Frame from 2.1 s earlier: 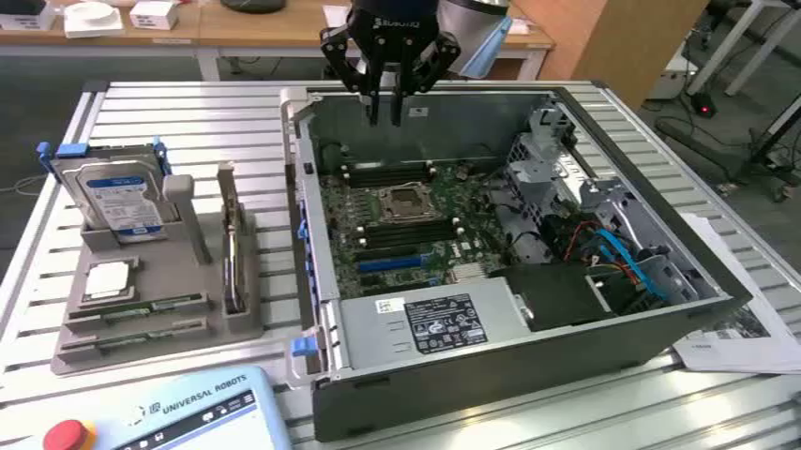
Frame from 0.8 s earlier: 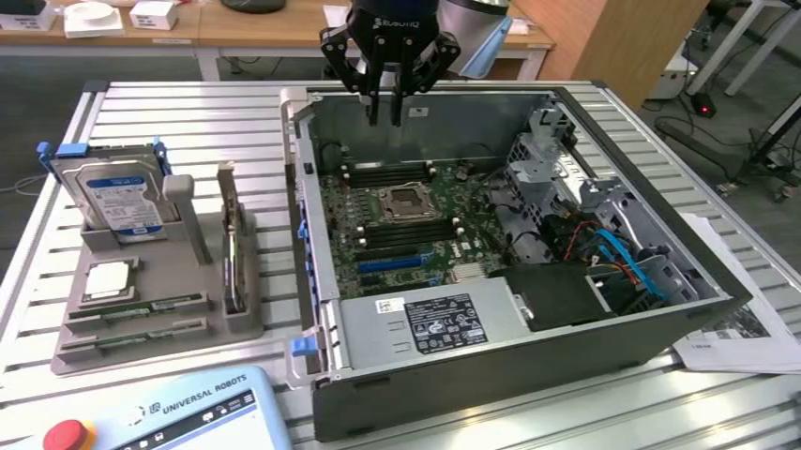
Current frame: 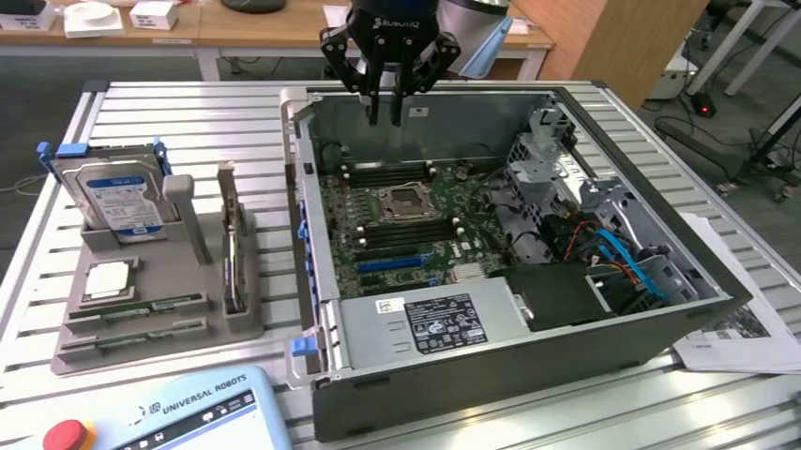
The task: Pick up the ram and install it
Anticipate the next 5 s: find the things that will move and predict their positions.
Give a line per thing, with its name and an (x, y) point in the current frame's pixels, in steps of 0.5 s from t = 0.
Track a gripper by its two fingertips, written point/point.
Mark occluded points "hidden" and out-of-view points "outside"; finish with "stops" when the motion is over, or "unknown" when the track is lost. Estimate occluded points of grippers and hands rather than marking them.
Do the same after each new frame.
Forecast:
black robot gripper: (373, 124)/(397, 124) (374, 126)/(397, 126) (374, 128)/(397, 129) (375, 131)/(398, 133) (376, 135)/(399, 136) (376, 137)/(400, 139) (377, 140)/(400, 141) (377, 143)/(400, 144) stops

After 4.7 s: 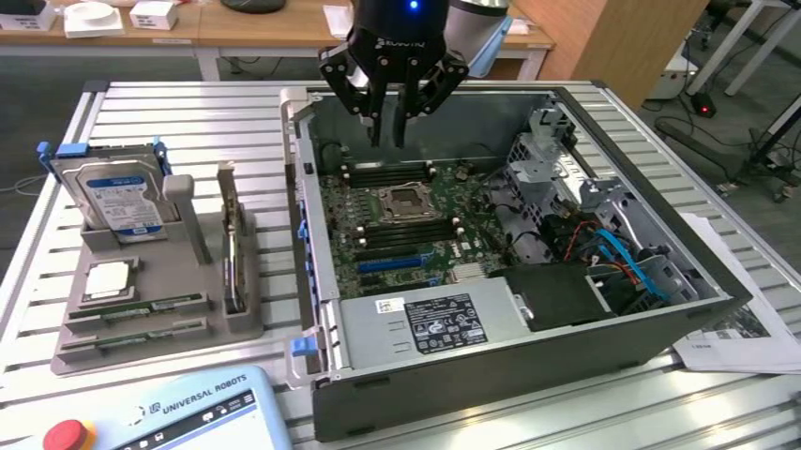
black robot gripper: (376, 145)/(399, 146) (368, 145)/(392, 147) (354, 146)/(379, 148) (333, 147)/(359, 148) (317, 148)/(344, 149) (305, 149)/(333, 149) (289, 150)/(317, 149) (277, 150)/(306, 150) (271, 151)/(300, 151) (262, 152)/(290, 152) (249, 153)/(278, 153)

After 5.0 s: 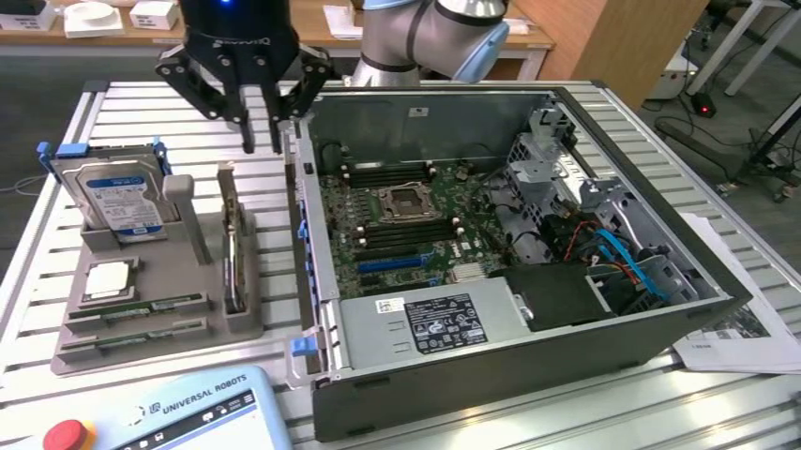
black robot gripper: (249, 153)/(278, 153) (227, 154)/(256, 154) (204, 155)/(234, 156) (182, 156)/(212, 157) (155, 159)/(187, 160) (128, 162)/(160, 162) (99, 164)/(132, 164) (80, 166)/(114, 166) (75, 167)/(109, 167) stops

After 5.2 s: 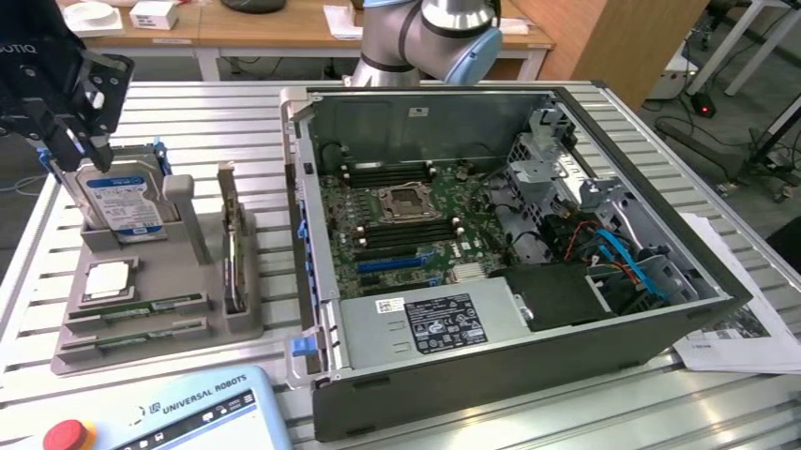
black robot gripper: (71, 170)/(105, 171) (65, 174)/(106, 173) (58, 179)/(106, 175) (53, 184)/(106, 179) (49, 189)/(104, 186) (46, 195)/(102, 193) (44, 201)/(100, 200) stops

